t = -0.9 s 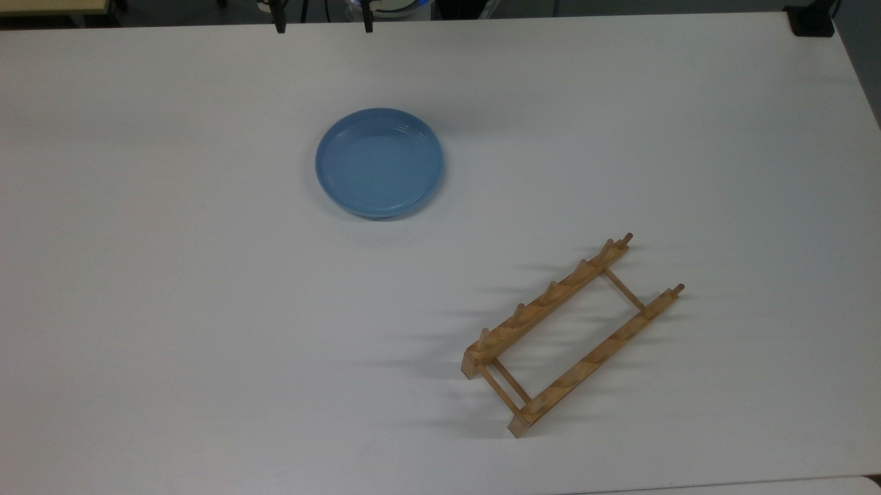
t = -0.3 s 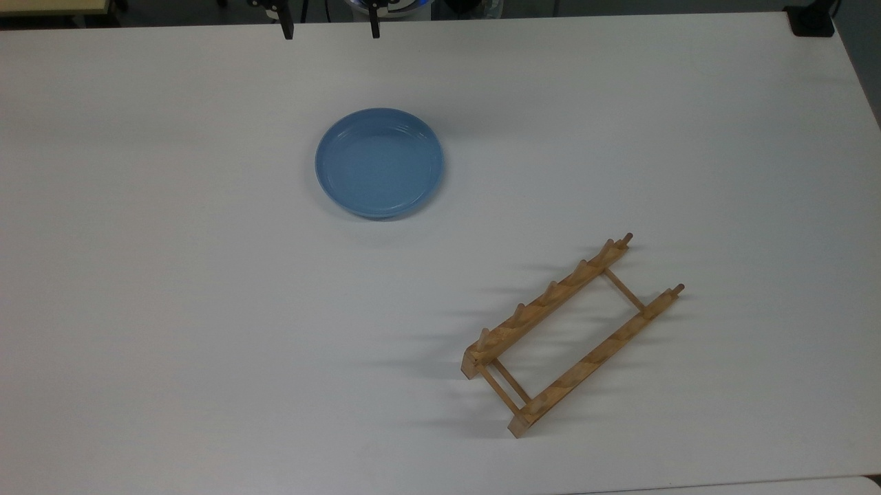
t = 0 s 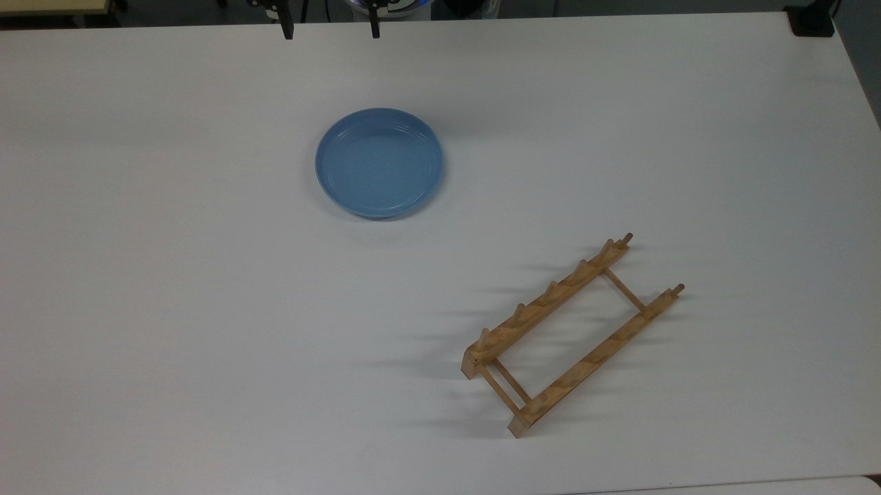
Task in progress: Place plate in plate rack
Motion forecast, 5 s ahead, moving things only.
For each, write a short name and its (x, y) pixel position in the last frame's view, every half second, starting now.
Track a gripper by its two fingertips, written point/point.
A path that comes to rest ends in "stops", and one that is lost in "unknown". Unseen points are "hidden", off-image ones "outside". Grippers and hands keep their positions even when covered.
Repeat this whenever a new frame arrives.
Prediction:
blue plate: (380, 162) (380, 162) (380, 162) (380, 162) (380, 162) (390, 161) (400, 178) (408, 191) (427, 171) (483, 151) (555, 160)
gripper: (294, 34)/(372, 34) (297, 36)/(374, 27) (265, 33)/(336, 21) (270, 116)/(332, 109) (290, 172)/(346, 172) (316, 183)/(360, 187) (341, 189)/(349, 190) (351, 188)/(355, 188) (347, 160)/(351, 160) (400, 118)/(405, 118) (491, 107)/(495, 109)

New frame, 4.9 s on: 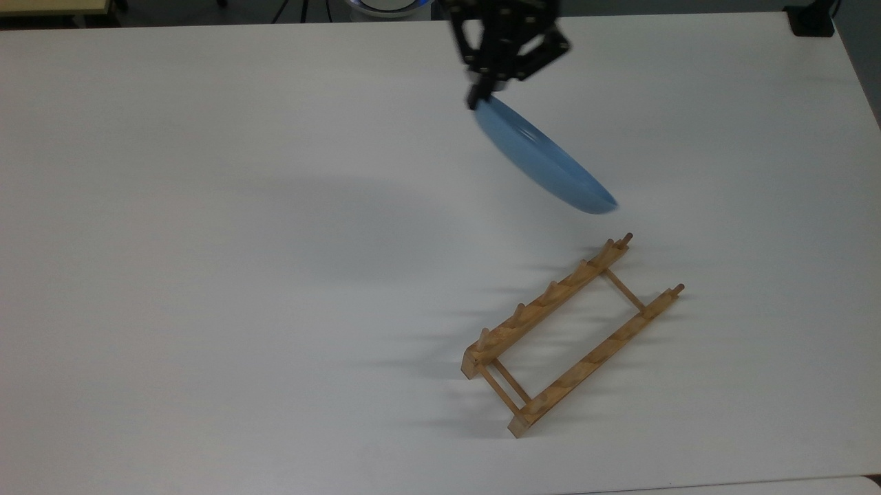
blue plate: (545, 154) (623, 201) (643, 250) (652, 255) (657, 260) (648, 270) (636, 274) (629, 276) stops
gripper: (474, 105)/(479, 106) (563, 139)/(567, 141) (577, 187)/(581, 190) (600, 191)/(604, 194) (599, 203)/(603, 206) (594, 217)/(597, 219) (573, 202)/(612, 231) (565, 143)/(633, 188) (563, 18)/(639, 56) outside outside

